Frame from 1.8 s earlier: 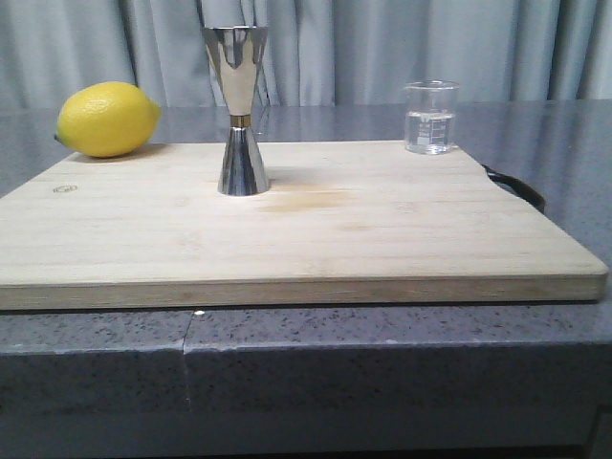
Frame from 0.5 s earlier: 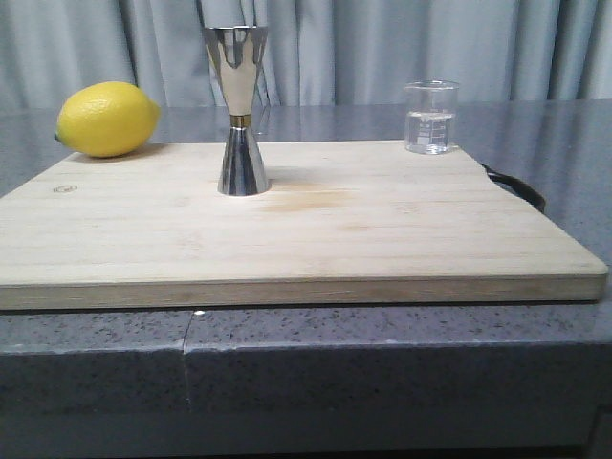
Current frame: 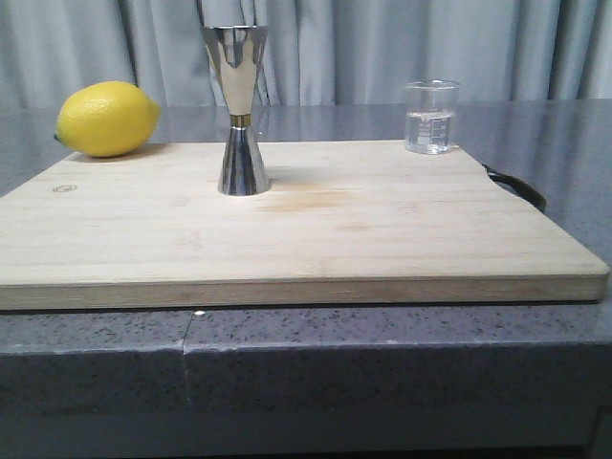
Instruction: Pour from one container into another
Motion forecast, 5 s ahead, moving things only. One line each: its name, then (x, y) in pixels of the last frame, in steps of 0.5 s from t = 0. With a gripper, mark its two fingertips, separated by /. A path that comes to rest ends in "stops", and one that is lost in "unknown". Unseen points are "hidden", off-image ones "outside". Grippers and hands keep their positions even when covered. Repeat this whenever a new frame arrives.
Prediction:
steel double-cone jigger: (239, 110) (239, 110) (239, 110) (239, 110) (239, 110) (251, 111) (249, 61) (248, 34) stops
robot's left gripper: outside outside outside (154, 105)/(211, 108) (237, 119)/(293, 123) (277, 128)/(298, 129) (285, 87)/(301, 87) (275, 29)/(292, 27) (277, 34)/(294, 33) stops
robot's right gripper: outside outside outside (568, 43)/outside (561, 24)/outside (559, 28)/outside (510, 81)/(566, 75) (454, 114)/(510, 106) (433, 106)/(487, 97) (414, 108)/(466, 97) (391, 117)/(439, 106)

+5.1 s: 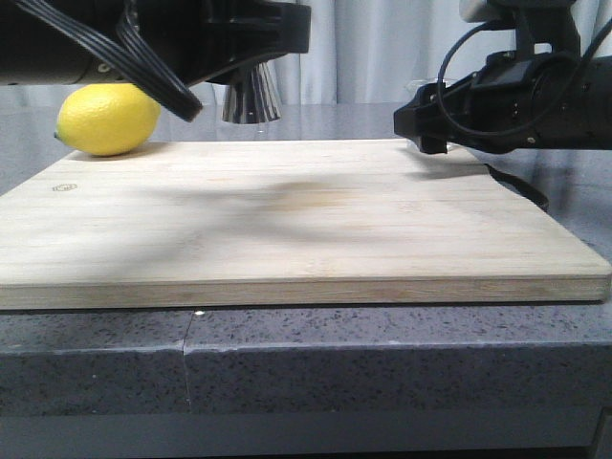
steel double-cone jigger: (248, 37) (248, 38) (247, 42) (247, 47) (266, 54) (290, 55) (300, 56) stops
small clear glass beaker: (431, 117) (431, 117) (431, 117) (428, 55) hidden hidden hidden hidden hidden hidden hidden
robot's left gripper: (277, 35)/(294, 33) (277, 35)/(294, 33) (277, 37)/(294, 35) (278, 49)/(295, 48) (308, 58)/(326, 58) (340, 60)/(359, 60) (351, 60)/(371, 61) stops
robot's right gripper: (387, 123)/(435, 111) (382, 139)/(429, 128) (388, 130)/(422, 122) (384, 61)/(419, 52) outside outside outside outside outside outside outside

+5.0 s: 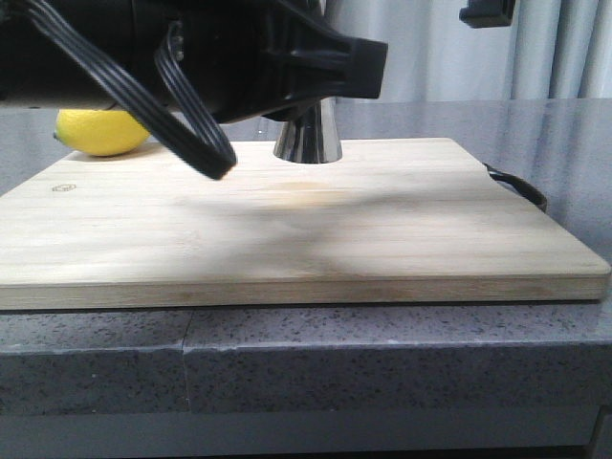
small clear glass beaker: hidden hidden hidden hidden (422, 3) (413, 76) (405, 115) (403, 121) stops
robot's right gripper: outside outside outside outside outside (364, 99)/(394, 86) (361, 133)/(391, 121) (359, 141)/(388, 129) (355, 142)/(391, 128) (359, 124)/(401, 111) (358, 75)/(405, 64)

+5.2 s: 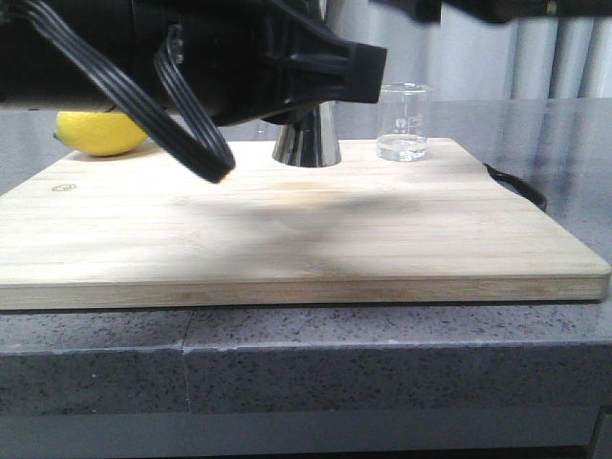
steel double-cone jigger: (302, 62) (222, 43) (205, 81) (192, 111) stops
robot's left gripper: (351, 66)/(371, 67) (260, 48)/(276, 49) (219, 78)/(234, 78) (222, 125)/(236, 125) (219, 124)/(234, 124) (207, 138)/(244, 139) (175, 140)/(227, 140) (88, 22)/(142, 1) outside stops

